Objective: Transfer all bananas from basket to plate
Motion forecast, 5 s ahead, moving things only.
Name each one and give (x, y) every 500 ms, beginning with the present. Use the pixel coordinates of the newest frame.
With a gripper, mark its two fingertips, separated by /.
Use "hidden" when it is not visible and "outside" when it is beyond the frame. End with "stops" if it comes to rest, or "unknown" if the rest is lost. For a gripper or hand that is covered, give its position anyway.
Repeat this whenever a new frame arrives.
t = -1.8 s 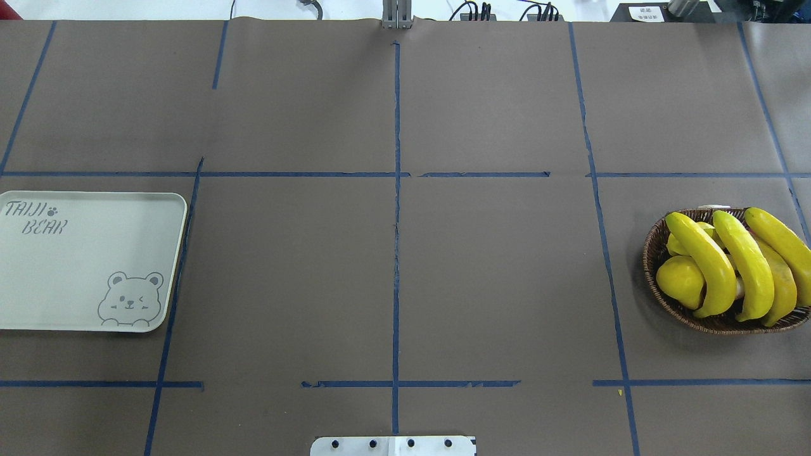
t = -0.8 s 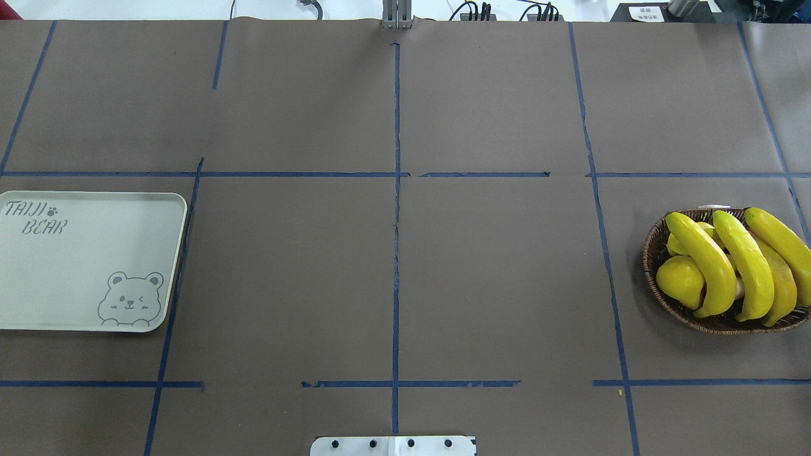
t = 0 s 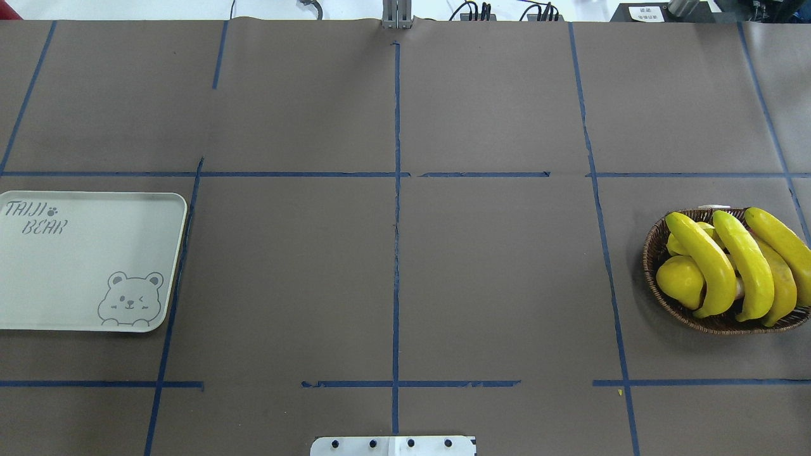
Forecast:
robot's right gripper: outside outside outside (804, 235)/outside (795, 252)/outside (805, 269)/outside (797, 280)/outside stops

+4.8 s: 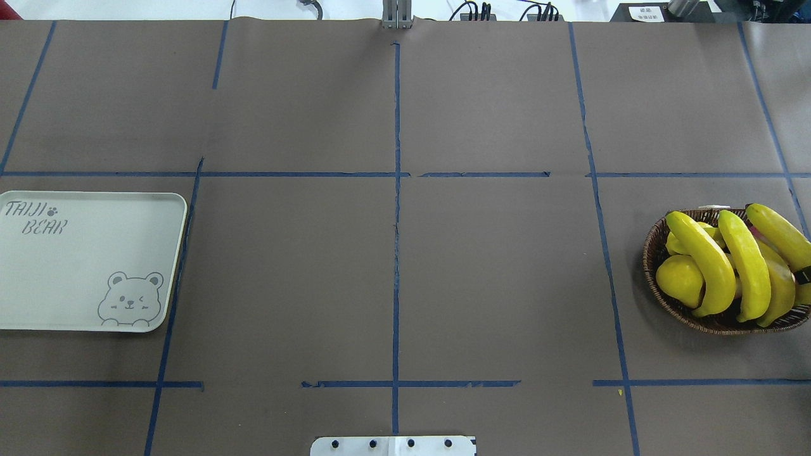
yellow banana: (787, 244) (796, 221) (805, 200) hidden (756, 86) (606, 127) (481, 175) (431, 197) (411, 206) (394, 222) (388, 228)
robot's left gripper: outside outside outside outside outside outside (116, 119)/(155, 100) (250, 135)/(283, 98) (338, 176)/(368, 133) (384, 201)/(414, 161) (395, 207)/(418, 179)
robot's right gripper: (798, 279)/outside outside outside outside (781, 137)/(801, 134) (593, 155)/(616, 156) (468, 207)/(492, 210) (411, 234)/(435, 237) (401, 240)/(426, 243) (379, 256)/(405, 258) (376, 263)/(401, 265)

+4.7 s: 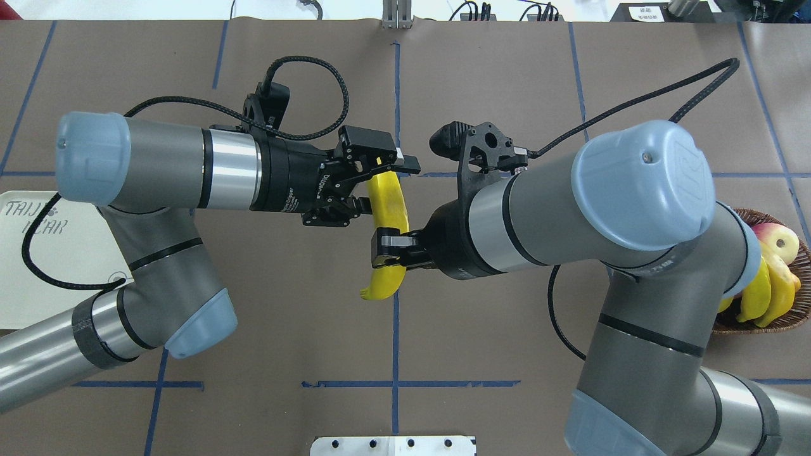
yellow banana: (388, 228) (388, 228) (388, 228) (322, 226) (191, 229) (73, 244) (21, 260) (10, 258) (13, 251) (20, 253) (22, 253)
robot's left gripper: (389, 204)/(418, 167) (400, 203)/(414, 187) (398, 202)/(410, 188) (344, 194)/(356, 182) (203, 194)/(216, 187) (76, 224)/(91, 219) (25, 242)/(42, 237) (9, 243)/(26, 239) (15, 233)/(32, 229) outside/(37, 220) outside/(28, 202)
robot's right gripper: (376, 260)/(402, 262) (376, 264)/(401, 265) (363, 262)/(423, 267) (401, 255)/(461, 262) (489, 219)/(544, 232) (538, 217)/(591, 230) (546, 221)/(599, 234) (544, 221)/(598, 234) (543, 220)/(597, 233) (546, 222)/(600, 234) (588, 237)/(642, 242)

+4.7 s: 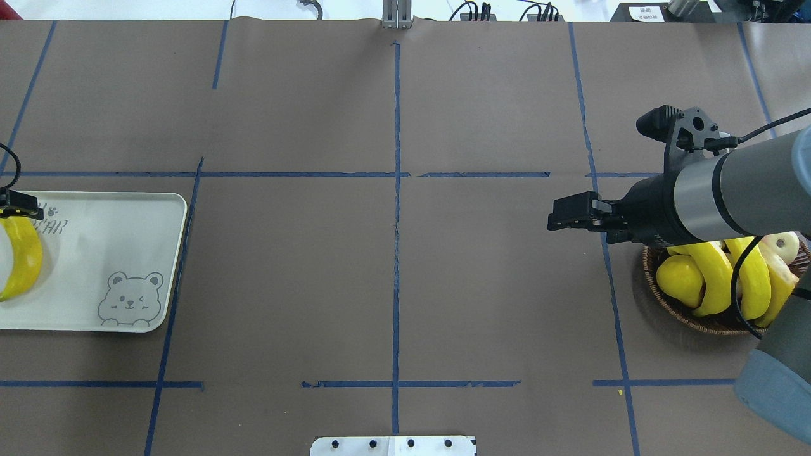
yellow banana: (707, 262) (707, 262) (707, 262) (707, 262) (707, 262) (706, 261) (707, 261) (706, 260) (704, 259) (703, 245) (657, 218)
robot's left gripper: outside/(36, 216) outside/(24, 193) outside/(25, 179) outside/(25, 179) outside/(25, 179) outside/(24, 180) outside/(24, 180) outside/(24, 180) outside/(24, 180) outside/(25, 179) (3, 181)/(47, 168)
robot's right gripper: (552, 225)/(605, 236) (616, 243)/(670, 243) (684, 256)/(731, 253) (690, 259)/(733, 256) (695, 262)/(738, 259) (690, 271)/(731, 269) (692, 276)/(729, 274) (693, 278)/(728, 275) (695, 278)/(715, 276) (709, 266)/(727, 266) (659, 231)/(676, 231)

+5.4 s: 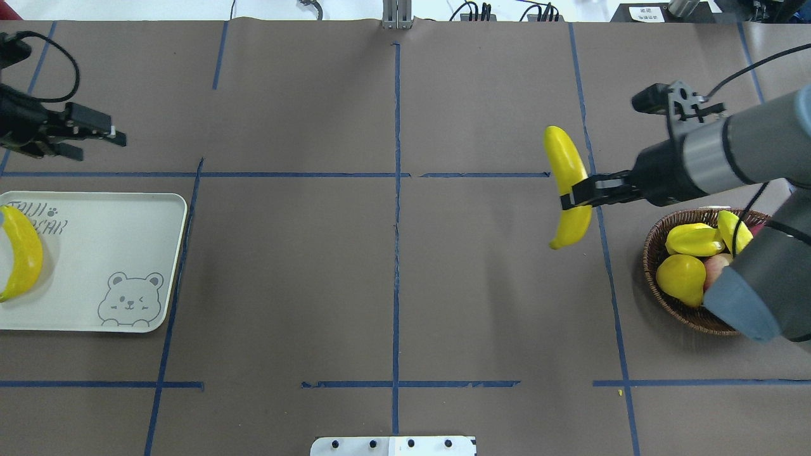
yellow banana: (570, 186) (456, 197) (412, 211) (399, 222) (394, 227) (393, 227) (371, 218) (321, 211) (220, 227) (118, 244) (55, 252)
robot's left gripper: (79, 156)/(120, 143) (205, 142)/(243, 119) (292, 168)/(327, 135) (358, 200)/(392, 168) (379, 212)/(412, 183) (395, 211)/(411, 197) (387, 209)/(403, 196) (319, 183)/(337, 171) (170, 190)/(190, 184) (69, 231)/(93, 227) (51, 239)/(75, 234)
robot's right gripper: (564, 205)/(583, 204) (443, 216)/(465, 215) (397, 233)/(421, 232) (385, 243)/(409, 241) (381, 248)/(406, 246) (381, 249)/(406, 247) (374, 249)/(421, 247) (387, 245)/(444, 245) (417, 235)/(472, 237) (431, 230)/(486, 233) (435, 226)/(490, 229)

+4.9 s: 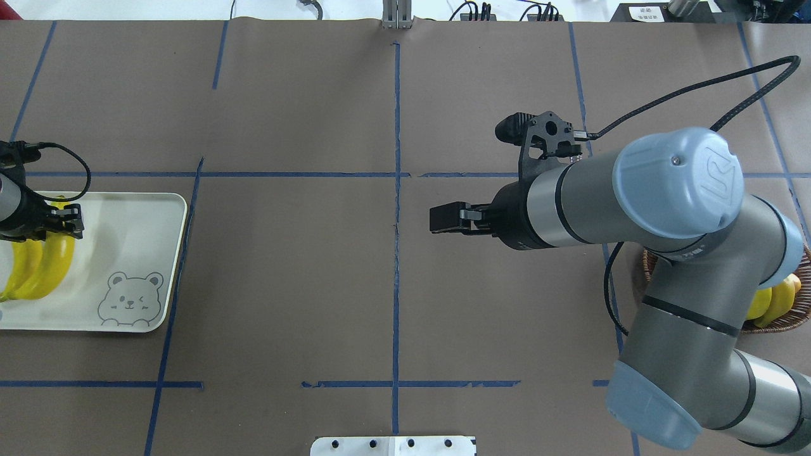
yellow banana: (749, 263) hidden (749, 263) (749, 263) (749, 263) (749, 263) (749, 263) (749, 263) (749, 266) (748, 258) (747, 241)
robot's left gripper: (52, 238)/(76, 234) (38, 234)/(72, 230) (32, 209)/(85, 203) (73, 175)/(128, 163) (104, 177)/(158, 163) (118, 185)/(172, 169) (125, 188)/(179, 171) (128, 187)/(182, 171) stops
robot's right gripper: (435, 226)/(490, 229) (436, 225)/(491, 228) (505, 231)/(558, 232) (623, 240)/(675, 237) (684, 252)/(739, 250) (707, 258)/(762, 251) (716, 264)/(771, 257) (722, 269)/(774, 263) (729, 270)/(766, 266) (735, 271)/(757, 269) (742, 256)/(765, 254)

